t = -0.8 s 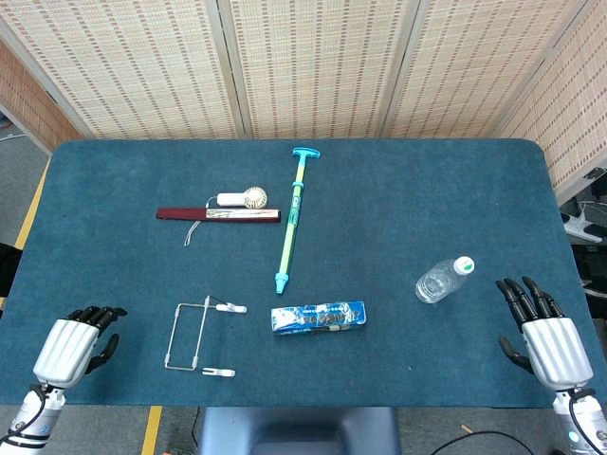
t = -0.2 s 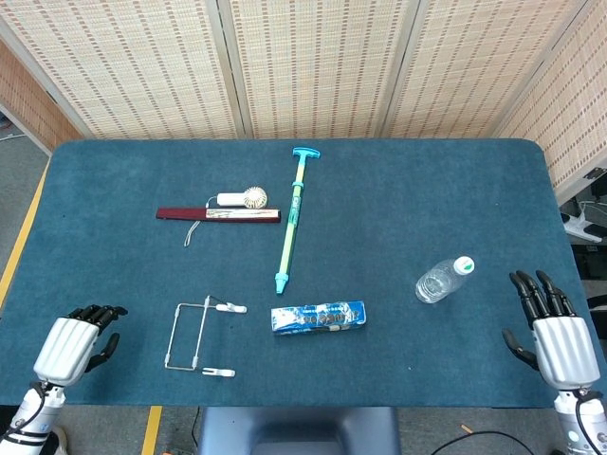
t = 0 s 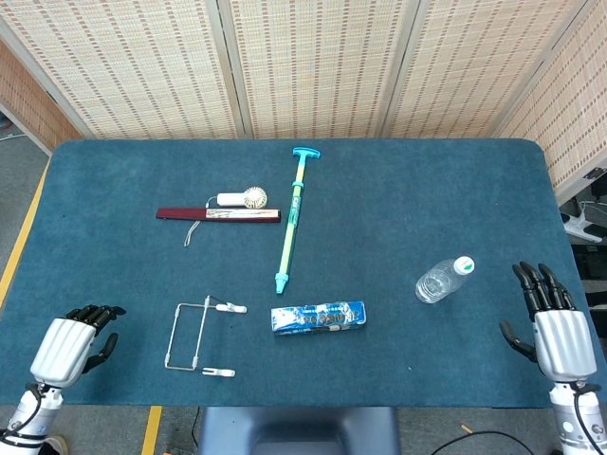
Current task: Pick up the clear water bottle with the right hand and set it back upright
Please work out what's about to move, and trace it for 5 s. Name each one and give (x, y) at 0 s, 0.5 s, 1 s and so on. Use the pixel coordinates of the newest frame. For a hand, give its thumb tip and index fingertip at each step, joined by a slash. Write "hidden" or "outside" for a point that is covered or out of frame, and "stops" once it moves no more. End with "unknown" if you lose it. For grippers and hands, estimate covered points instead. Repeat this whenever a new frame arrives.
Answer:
clear water bottle: (443, 281) (443, 281) (442, 279) (440, 280) (438, 286) (452, 278) (448, 281) (435, 297) (451, 279) (458, 274) (455, 282)
right robot hand: (502, 322)/(514, 265) (476, 307)/(494, 254) (451, 294)/(470, 245) (433, 287)/(441, 248) (424, 291)/(424, 266) (443, 291)/(437, 263) (436, 294)/(432, 268) (424, 300)/(415, 282) (445, 296)/(433, 268) (454, 297)/(441, 264) (446, 298)/(437, 271)

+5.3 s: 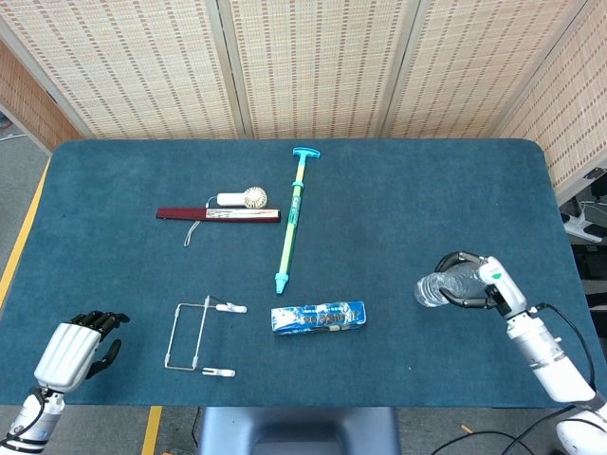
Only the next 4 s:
clear water bottle: (456, 283) (448, 282) (431, 285) (448, 273) (435, 282) (438, 270) (441, 266) (445, 269) (450, 266)
right robot hand: (440, 289)/(437, 271) (431, 290)/(430, 271) (414, 297)/(411, 277) (430, 282)/(430, 264) (420, 289)/(417, 270) (425, 275)/(424, 257) (428, 271)/(427, 254) (432, 273)/(432, 251) (439, 271)/(444, 228)

